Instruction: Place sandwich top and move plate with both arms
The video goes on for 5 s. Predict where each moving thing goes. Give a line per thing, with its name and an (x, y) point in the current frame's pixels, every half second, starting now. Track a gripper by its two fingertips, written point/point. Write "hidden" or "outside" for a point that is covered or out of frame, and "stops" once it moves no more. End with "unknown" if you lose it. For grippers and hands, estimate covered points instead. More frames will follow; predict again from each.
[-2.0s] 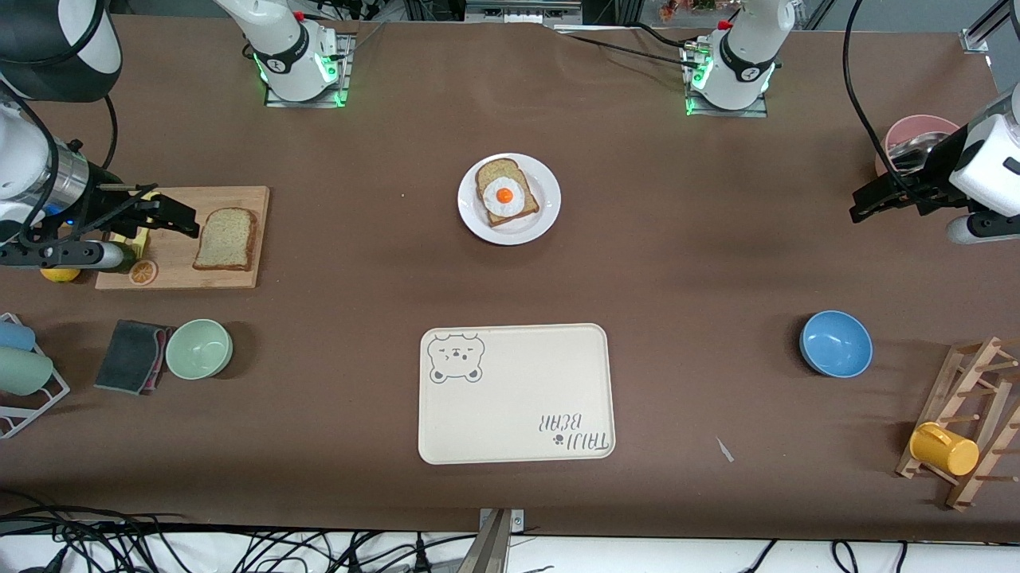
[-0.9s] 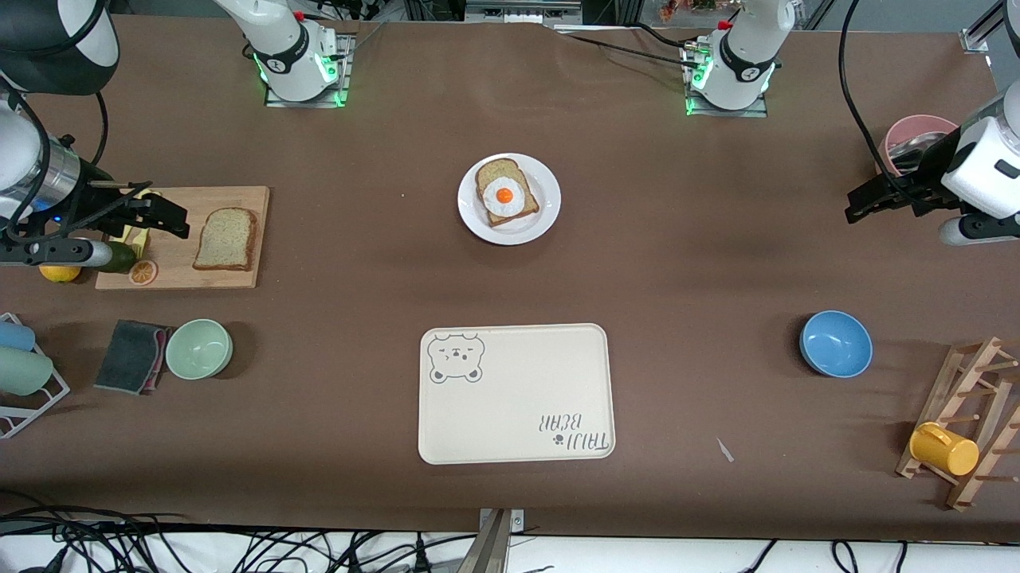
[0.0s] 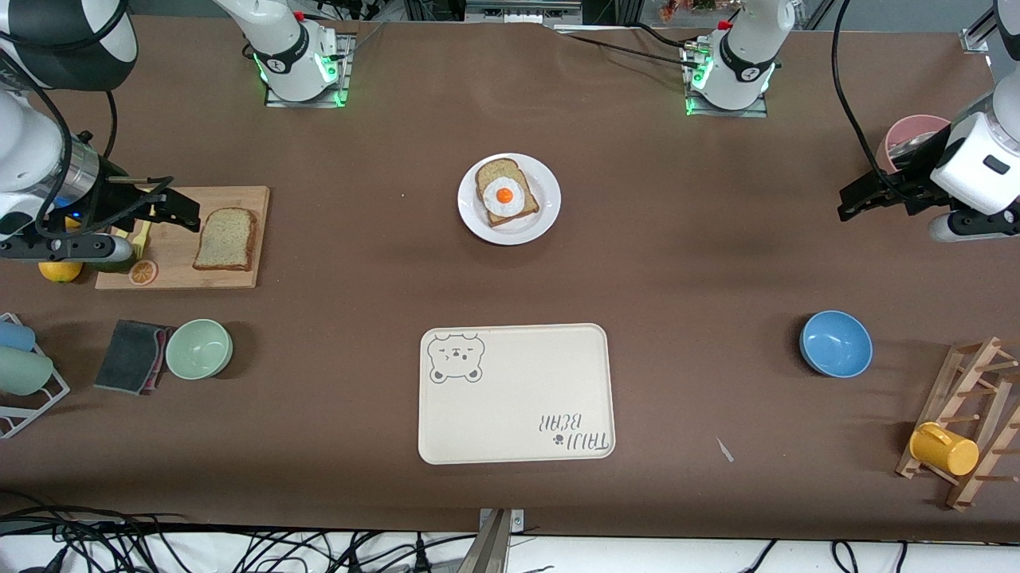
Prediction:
robot's left gripper: (843, 214)/(905, 209) (854, 195)/(918, 188) (856, 195)/(919, 186) (864, 197)/(926, 188) (873, 203)/(934, 193) (871, 206)/(930, 197) (857, 209)/(916, 201) (850, 209)/(909, 201) (852, 209)/(911, 201) (844, 210)/(902, 202) (841, 210)/(900, 203)
robot's right gripper: (135, 226)/(195, 226) (135, 226)/(195, 227) (135, 227)/(195, 227) (157, 235)/(213, 235) (196, 247)/(247, 247) (211, 245)/(257, 246) (210, 244)/(252, 246) (219, 241)/(255, 245) (225, 240)/(258, 243) (230, 239)/(259, 241) (236, 240)/(252, 241)

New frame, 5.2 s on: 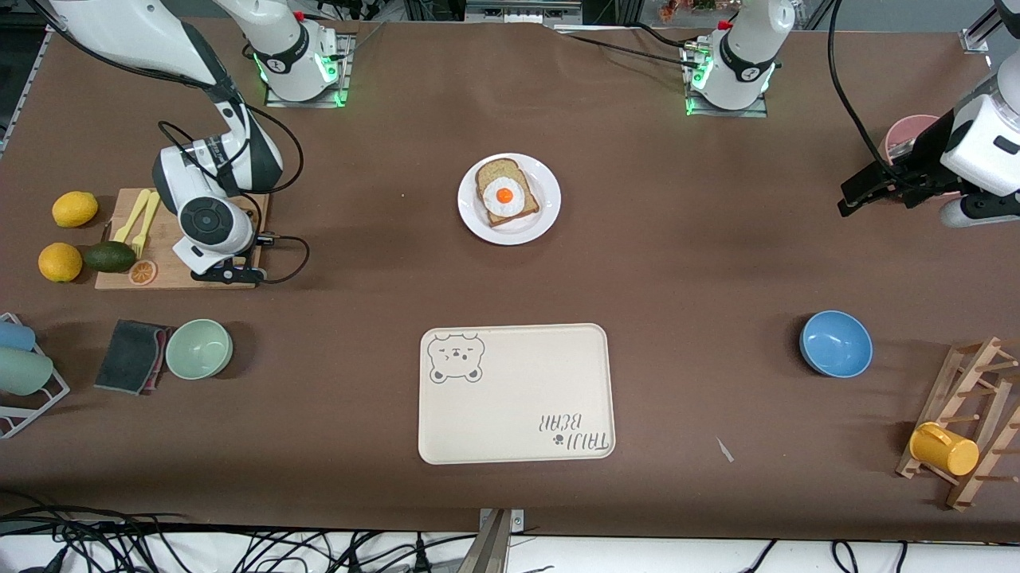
plain bread slice: hidden hidden hidden (390, 211) (437, 204) (483, 197) (504, 194) (505, 194) (507, 194) (507, 194) hidden
robot's right gripper: (238, 240)/(249, 241) (232, 236)/(237, 236) (290, 229)/(294, 229) (428, 192)/(431, 192) (481, 186)/(484, 185) (521, 187)/(524, 187) (522, 183)/(525, 182) (521, 183)/(524, 183) (516, 185)/(526, 185) (502, 193)/(542, 193) (452, 230)/(499, 240)

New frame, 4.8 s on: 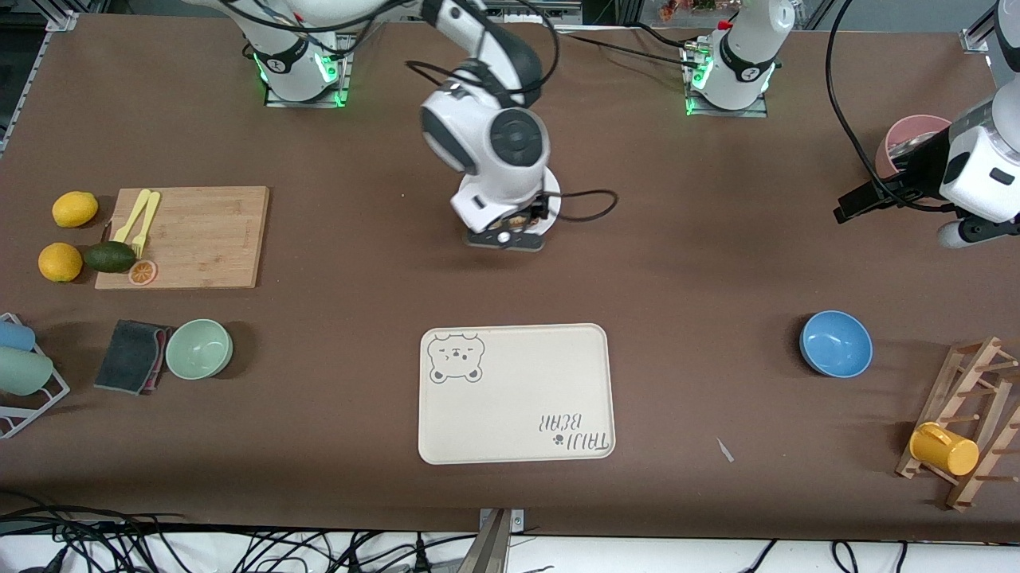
robot's left gripper: (838, 216)/(893, 202) (811, 215)/(866, 205) (757, 223)/(806, 215) (705, 217)/(747, 211) (636, 205)/(672, 199) (606, 197)/(637, 192) (572, 185)/(600, 190) (558, 181)/(581, 191) (546, 185)/(568, 196) (537, 183)/(555, 191) (540, 188)/(549, 192)
robot's right gripper: (479, 214)/(525, 219) (389, 264)/(435, 282) (297, 291)/(345, 303) (235, 278)/(287, 284) (213, 255)/(265, 260) (181, 246)/(235, 250) (186, 243)/(240, 247) (157, 248)/(213, 251) (137, 250)/(194, 254) (129, 228)/(188, 233) (120, 228)/(178, 237)

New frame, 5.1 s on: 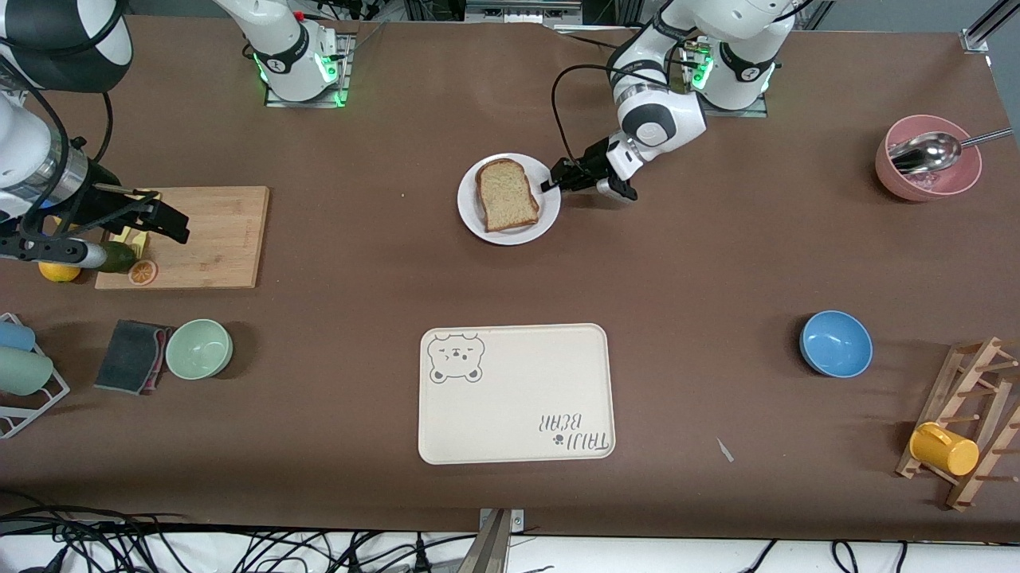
plain bread slice: (507, 194) (504, 197) (506, 204) (512, 220) (514, 254) (514, 296) (522, 349) (530, 389) (517, 391) stops
white round plate: (508, 199) (505, 201) (508, 207) (514, 224) (516, 256) (516, 298) (524, 348) (530, 386) (517, 388) stops
bread slice with fried egg: (507, 193) (504, 196) (506, 202) (511, 218) (512, 250) (511, 293) (518, 341) (524, 379) (511, 382) stops
robot's left gripper: (541, 189)/(548, 192) (542, 192)/(543, 192) (542, 195)/(543, 196) (554, 215)/(555, 216) (550, 238)/(551, 238) (553, 275)/(554, 276) (558, 323)/(559, 323) (558, 360)/(559, 360) (544, 356)/(544, 356) (547, 364)/(554, 362) (563, 377)/(573, 372)

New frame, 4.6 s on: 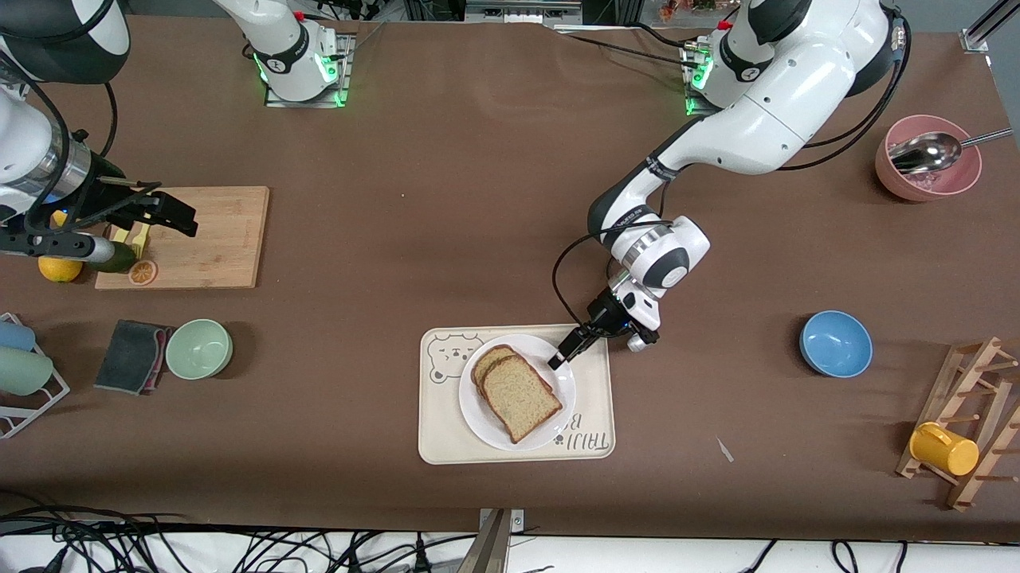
robot's left gripper: (550, 367)/(559, 363) (567, 381)/(577, 376) (574, 390)/(586, 381) (580, 393)/(592, 383) (581, 373)/(594, 363) (589, 341)/(606, 331) (613, 325)/(635, 314) (677, 307)/(708, 300) (760, 282)/(807, 271) (835, 243)/(890, 228) (855, 197)/(915, 183)
robot's right gripper: (134, 225)/(192, 231) (133, 225)/(191, 231) (132, 224)/(189, 231) (131, 224)/(189, 231) (133, 227)/(191, 233) (128, 229)/(187, 236) (125, 229)/(184, 235) (121, 223)/(181, 229) (121, 222)/(181, 228) (119, 216)/(179, 222) (115, 211)/(175, 216)

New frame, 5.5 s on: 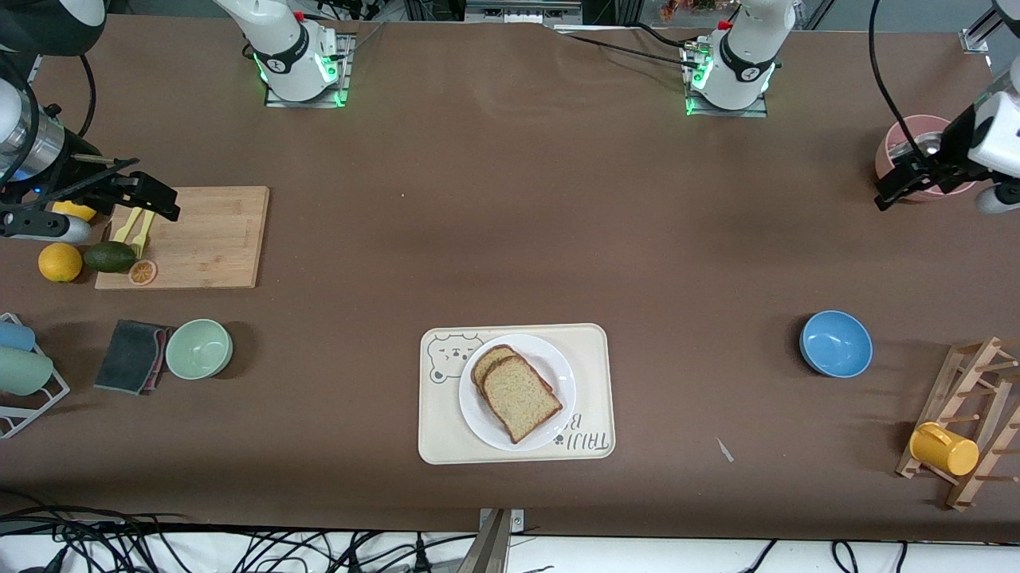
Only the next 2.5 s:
robot's left gripper: (881, 205)/(939, 190) (895, 225)/(950, 209) (877, 232)/(931, 217) (845, 223)/(901, 211) (856, 216)/(913, 205) (833, 206)/(894, 199)

